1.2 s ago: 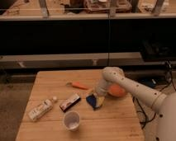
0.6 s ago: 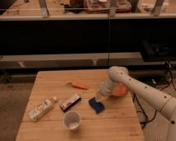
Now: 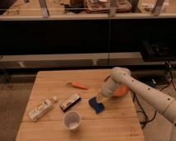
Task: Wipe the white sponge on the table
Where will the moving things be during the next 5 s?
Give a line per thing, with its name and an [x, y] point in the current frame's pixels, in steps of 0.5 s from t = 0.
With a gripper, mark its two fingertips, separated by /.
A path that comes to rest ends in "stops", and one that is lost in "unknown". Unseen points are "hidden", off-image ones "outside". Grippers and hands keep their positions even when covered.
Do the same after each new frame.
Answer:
robot gripper: [99, 102]/[97, 97] [99, 103]/[97, 97] [98, 105]/[97, 97] [98, 107]/[97, 97] [98, 108]/[96, 97] [97, 110]/[96, 97] [97, 112]/[96, 97] [96, 113]/[96, 97] [96, 114]/[96, 97] [96, 113]/[96, 98] [95, 113]/[95, 98]

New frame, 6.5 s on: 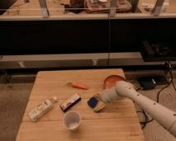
blue sponge: [96, 105] [96, 105] [89, 105] [94, 100] [98, 95] [101, 92] [101, 91] [101, 90] [101, 89] [101, 88] [101, 87]
orange bowl: [116, 86] [116, 86] [116, 86] [117, 86] [118, 85] [119, 85] [120, 85] [121, 85] [121, 85] [122, 85] [123, 85]
robot gripper: [95, 110]/[94, 98] [95, 110]/[94, 98] [89, 110]/[86, 98] [93, 105]/[91, 94] [97, 100]/[96, 89] [100, 97]/[98, 86] [100, 96]/[98, 85] [100, 95]/[98, 84] [100, 94]/[98, 84] [100, 93]/[98, 83] [100, 91]/[98, 82]

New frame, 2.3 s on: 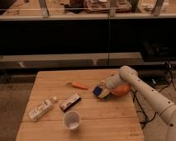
blue sponge: [101, 92] [101, 91] [101, 90] [101, 89] [101, 88] [101, 88] [101, 87] [101, 86] [101, 85] [101, 84] [101, 83]
orange bowl: [119, 85] [120, 85] [120, 85] [121, 85] [122, 85] [122, 85] [123, 84] [124, 84] [125, 84] [125, 84] [126, 84]
robot gripper: [100, 97]/[98, 86] [100, 96]/[98, 86] [100, 95]/[98, 85] [100, 94]/[98, 84] [100, 93]/[98, 83] [100, 92]/[98, 82] [100, 91]/[98, 82] [100, 90]/[98, 81] [100, 89]/[98, 80] [100, 88]/[97, 79] [100, 87]/[97, 78]

